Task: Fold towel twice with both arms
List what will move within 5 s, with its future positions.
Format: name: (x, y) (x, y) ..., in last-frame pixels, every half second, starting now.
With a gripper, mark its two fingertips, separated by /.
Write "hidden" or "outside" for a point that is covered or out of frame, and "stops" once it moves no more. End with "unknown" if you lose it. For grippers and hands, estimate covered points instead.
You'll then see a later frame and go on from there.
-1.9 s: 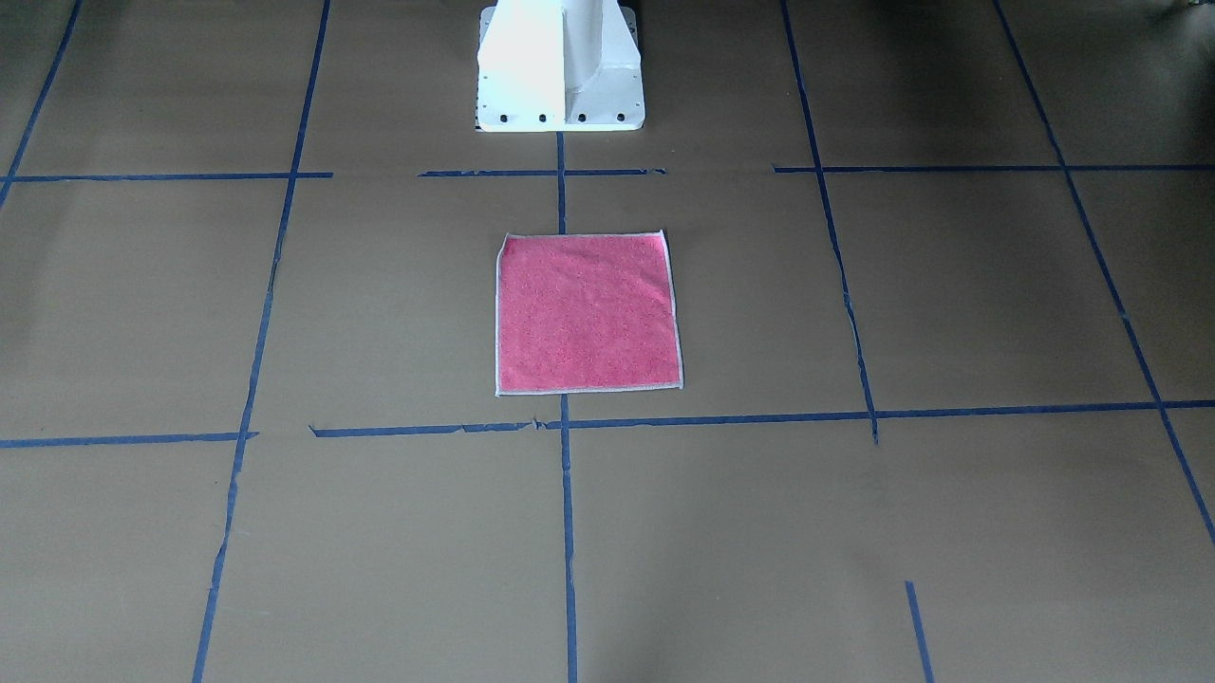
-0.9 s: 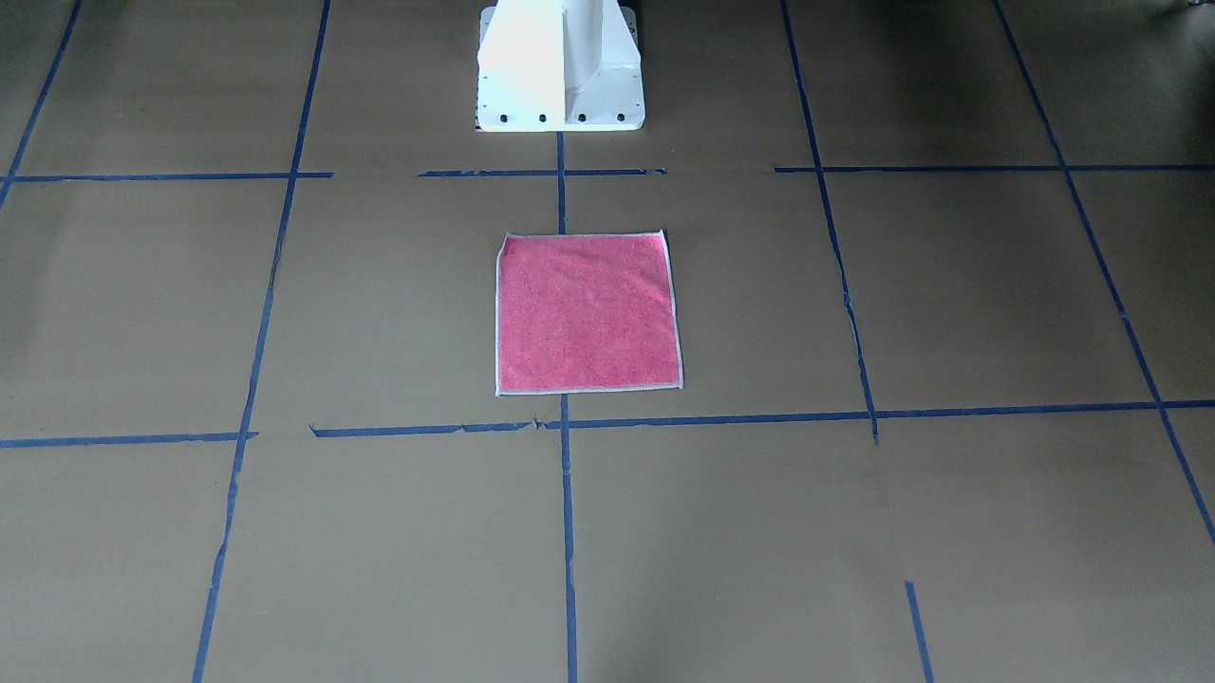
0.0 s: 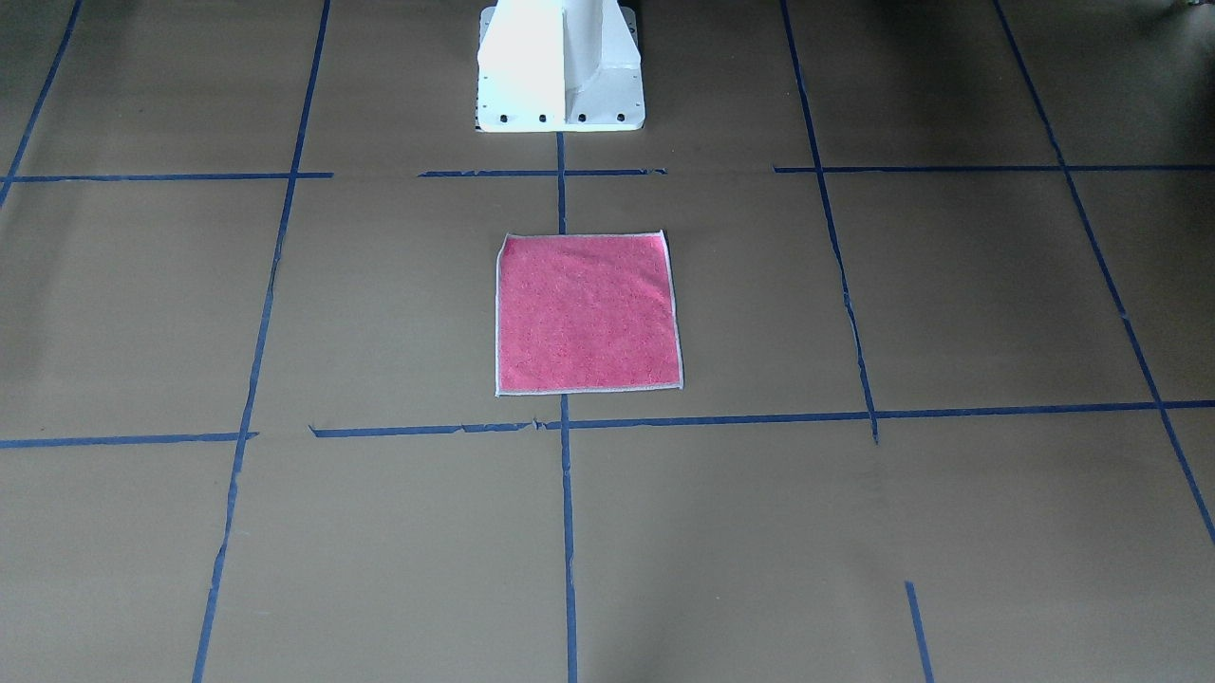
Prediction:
robot's left gripper: outside (1154, 236)/(1085, 239) (895, 224)/(829, 236) (725, 213)/(666, 231) (673, 236)/(635, 248) (669, 238)/(638, 248) (668, 240)/(644, 248) (668, 244)/(650, 250) (658, 247)/(658, 247) stops
robot's right gripper: outside outside outside (162, 276)/(86, 280) (273, 260)/(204, 260) (287, 259)/(219, 258) (288, 260)/(220, 258) (289, 259)/(222, 257) (309, 260)/(242, 257) (414, 247)/(354, 235) (495, 236)/(440, 221)

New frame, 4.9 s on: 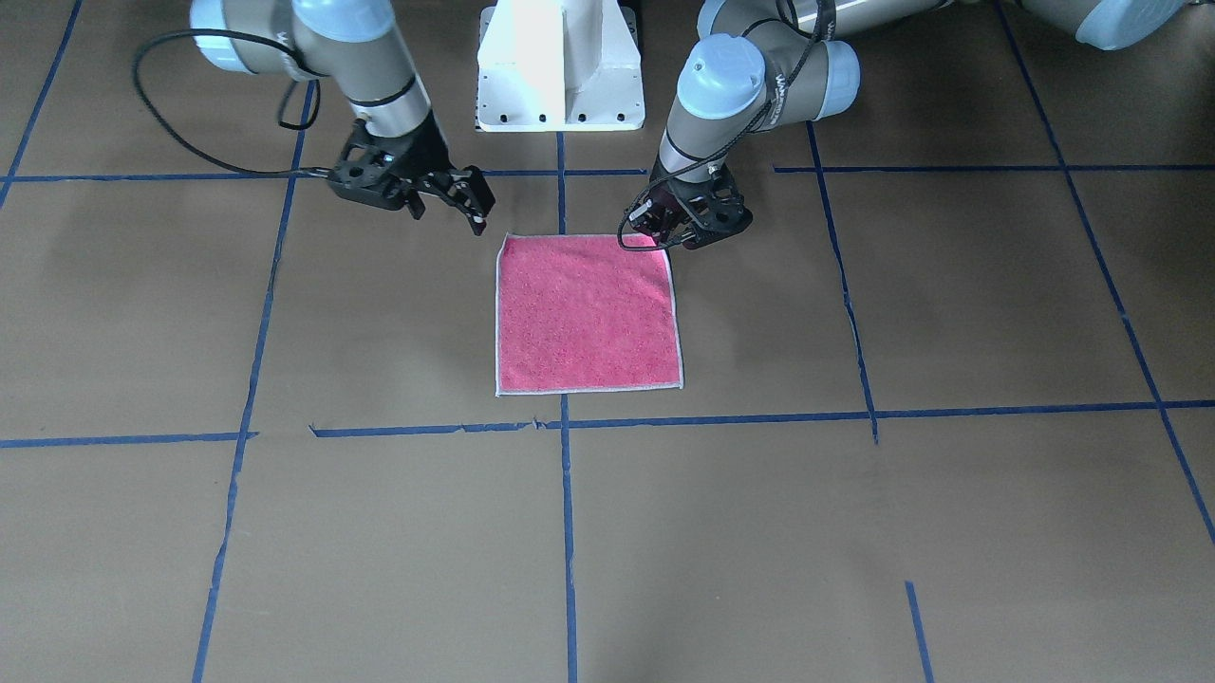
pink and grey towel: (589, 313) (589, 313) (589, 313) (589, 313) (589, 313) (588, 315) (586, 326) (585, 336) (586, 344) (586, 352) (588, 360)
robot's left gripper: (655, 244)/(654, 245) (655, 245)/(655, 245) (656, 245)/(655, 245) (656, 245)/(655, 245) (655, 245)/(654, 245) (661, 255)/(661, 255) (662, 271)/(661, 272) (665, 300)/(665, 300) (661, 325)/(661, 325) (670, 349)/(669, 350) (673, 362)/(672, 363)
robot's right gripper: (489, 233)/(434, 219) (519, 247)/(469, 233) (528, 252)/(485, 240) (513, 250)/(501, 246) (508, 246)/(507, 246) (501, 259)/(500, 259) (490, 285)/(489, 284) (498, 303)/(497, 302) (517, 337)/(516, 337) (503, 369)/(503, 369) (513, 395)/(512, 395)

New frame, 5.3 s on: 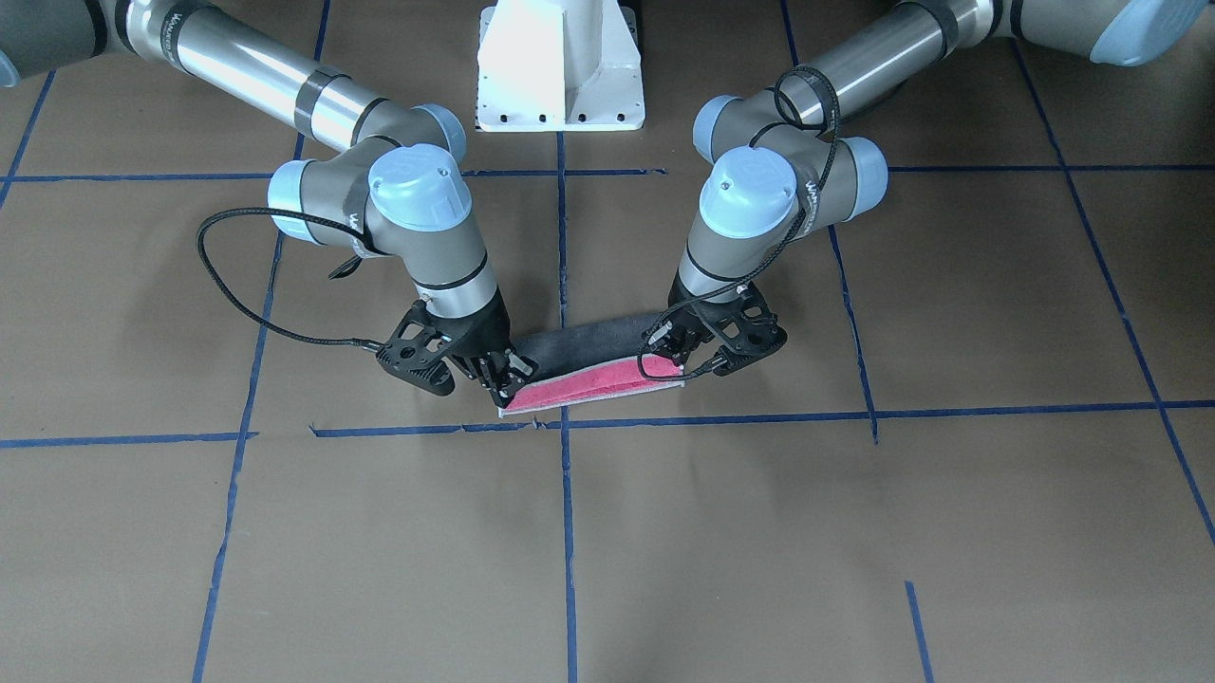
pink and grey towel: (589, 364) (583, 370) (579, 374) (579, 374) (579, 374) (579, 374) (579, 374) (579, 374) (577, 374) (568, 378) (558, 382)
robot's left gripper: (676, 367)/(675, 367) (684, 368)/(670, 374) (708, 360)/(654, 384) (674, 325)/(625, 355) (660, 326)/(634, 344) (670, 327)/(646, 344) (664, 327)/(646, 340) (662, 328)/(646, 339) (653, 334)/(652, 335) (633, 320)/(632, 320) (561, 334)/(560, 334)
robot's right gripper: (501, 406)/(500, 405) (494, 411)/(490, 409) (507, 418)/(461, 398) (461, 437)/(404, 407) (437, 433)/(377, 404) (431, 434)/(371, 404) (421, 428)/(362, 399) (412, 428)/(353, 399) (395, 434)/(335, 405) (305, 418)/(245, 392) (237, 379)/(177, 358)

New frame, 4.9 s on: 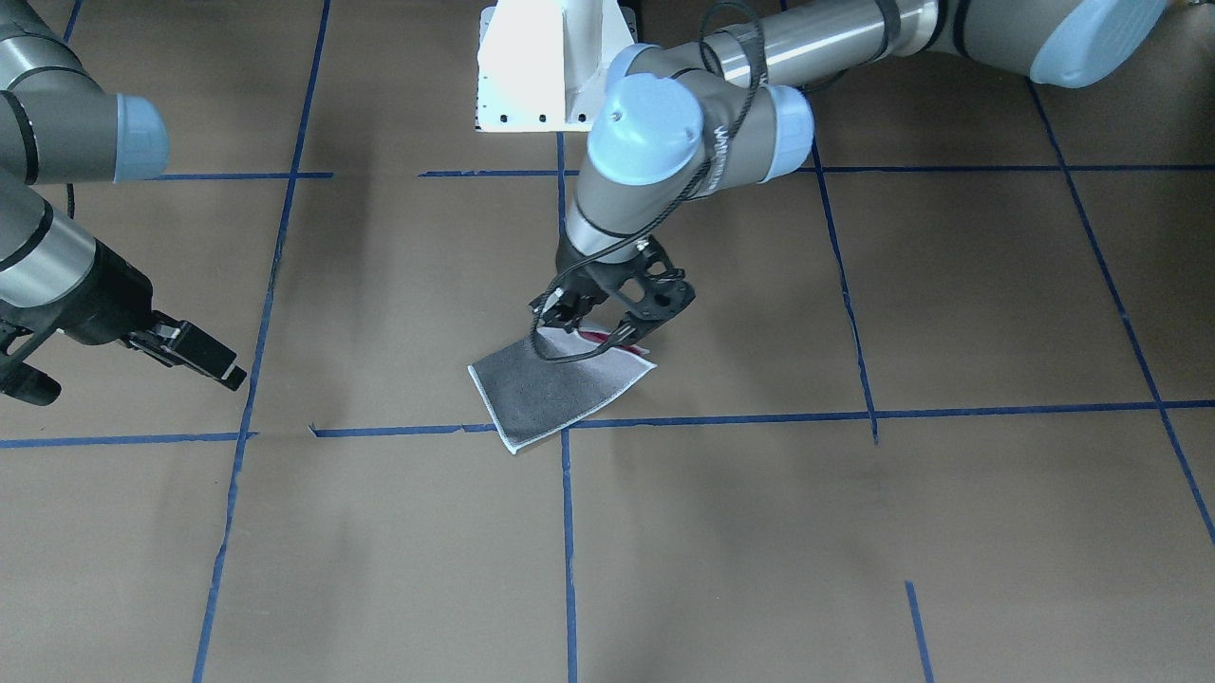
pink and grey towel: (560, 381) (541, 389) (523, 396) stops
robot's left gripper: (573, 328)/(572, 328) (492, 387)/(491, 387) (462, 390)/(460, 391) (472, 368)/(418, 388) (581, 336)/(517, 358) (773, 286)/(705, 294) (1048, 274)/(976, 274) outside/(1201, 251) outside stops
robot's right gripper: (241, 383)/(181, 362) (209, 356)/(149, 338) (199, 353)/(138, 335) (193, 353)/(133, 336) (141, 346)/(77, 334) (3, 322)/outside outside outside outside outside outside

